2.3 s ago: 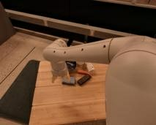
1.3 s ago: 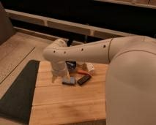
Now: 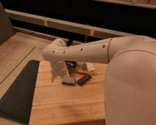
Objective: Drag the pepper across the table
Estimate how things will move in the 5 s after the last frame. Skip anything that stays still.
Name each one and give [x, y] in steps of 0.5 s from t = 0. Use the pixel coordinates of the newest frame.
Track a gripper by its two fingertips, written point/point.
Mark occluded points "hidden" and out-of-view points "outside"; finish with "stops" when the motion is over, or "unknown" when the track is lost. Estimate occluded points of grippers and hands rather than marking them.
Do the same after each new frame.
robot's right gripper: [54, 82]/[69, 80] [48, 80]/[62, 74] [55, 91]/[65, 79] [61, 95]/[69, 82] [75, 89]/[79, 76] [85, 86]/[88, 72] [92, 85]/[94, 71] [96, 77]/[96, 65] [96, 76]/[96, 64] [95, 74]/[94, 63] [87, 71]/[84, 61]

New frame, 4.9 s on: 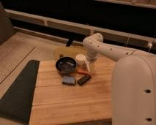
red chili pepper: [84, 73] [84, 73] [84, 73] [84, 73] [84, 73] [84, 72] [83, 72] [84, 72] [85, 71] [96, 67] [107, 67]
robot's right gripper: [88, 71]/[86, 61] [85, 71]/[82, 61] [84, 72]/[81, 63] [80, 74]/[76, 65] [80, 75]/[76, 67] [80, 75]/[76, 66] [80, 75]/[77, 68] [79, 73]/[79, 71] [82, 70]/[81, 69] [90, 67]/[90, 65] [101, 65]/[101, 63]

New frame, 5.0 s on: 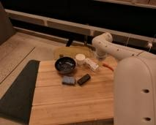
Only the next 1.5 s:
red chili pepper: [107, 67] [122, 72] [138, 77] [150, 81]
robot's right gripper: [101, 65]/[101, 63] [115, 67]/[116, 64] [132, 72]/[134, 69] [142, 76]/[144, 73]

